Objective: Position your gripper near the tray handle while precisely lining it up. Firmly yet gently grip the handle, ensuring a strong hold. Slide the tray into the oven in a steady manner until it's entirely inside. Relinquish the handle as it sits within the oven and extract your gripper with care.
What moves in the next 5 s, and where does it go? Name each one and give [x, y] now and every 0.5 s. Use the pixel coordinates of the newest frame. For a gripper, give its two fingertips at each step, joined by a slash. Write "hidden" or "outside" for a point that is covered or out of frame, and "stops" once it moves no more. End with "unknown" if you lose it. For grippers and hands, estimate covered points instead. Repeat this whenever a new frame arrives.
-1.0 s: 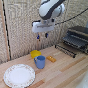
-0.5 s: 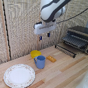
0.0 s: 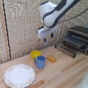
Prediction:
gripper: [52, 37]/[46, 40] [56, 36]/[50, 41] [60, 36]/[55, 42] [63, 38]/[59, 44] [67, 38]/[63, 44] [70, 38]/[66, 44] [72, 39]/[68, 44] [72, 39]/[68, 44] [71, 39]/[68, 43] [70, 40]/[69, 42] [71, 40]/[70, 41]

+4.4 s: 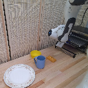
ribbed metal oven tray: [76, 40] [77, 40] [77, 40] [78, 40] [78, 40] [79, 39] [79, 39] [80, 39] [81, 39] [82, 38] [82, 38]
gripper: [70, 40]/[69, 42] [70, 40]/[69, 41] [71, 40]/[70, 41] [71, 40]/[70, 41] [72, 40]/[71, 41] [72, 40]/[71, 41] [74, 39]/[73, 41] [74, 39]/[73, 41] [76, 39]/[74, 40] [77, 38]/[76, 40] [76, 38]/[75, 40]

